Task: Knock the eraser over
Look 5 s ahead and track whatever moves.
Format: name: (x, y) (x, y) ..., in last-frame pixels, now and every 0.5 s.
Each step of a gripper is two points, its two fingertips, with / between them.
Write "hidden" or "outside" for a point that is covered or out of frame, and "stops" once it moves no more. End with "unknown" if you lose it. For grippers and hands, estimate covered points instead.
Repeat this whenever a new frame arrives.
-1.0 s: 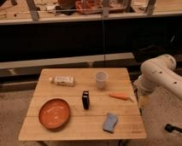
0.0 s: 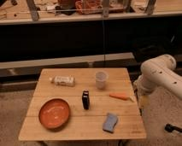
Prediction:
robot's right gripper: (141, 104)/(135, 84) (140, 104)/(135, 84) (132, 105)/(126, 84) (127, 105)/(121, 86) (124, 106)/(116, 86) (119, 106)/(111, 87) (116, 106)/(108, 88) (113, 106)/(105, 88) (110, 106)/(102, 88) (107, 105)/(99, 87) (103, 102)/(97, 91)

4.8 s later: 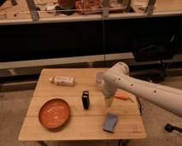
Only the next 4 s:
black eraser: (86, 100) (86, 100) (86, 100) (86, 100) (86, 100) (85, 100) (83, 99) (80, 97) (76, 95)
robot's right gripper: (105, 104)/(98, 89) (101, 101)/(96, 91) (96, 96)/(96, 95) (94, 95)/(93, 94) (91, 95)/(90, 94) (89, 94)/(88, 93) (87, 94)/(87, 93) (86, 94)/(85, 93) (86, 93)/(85, 92)

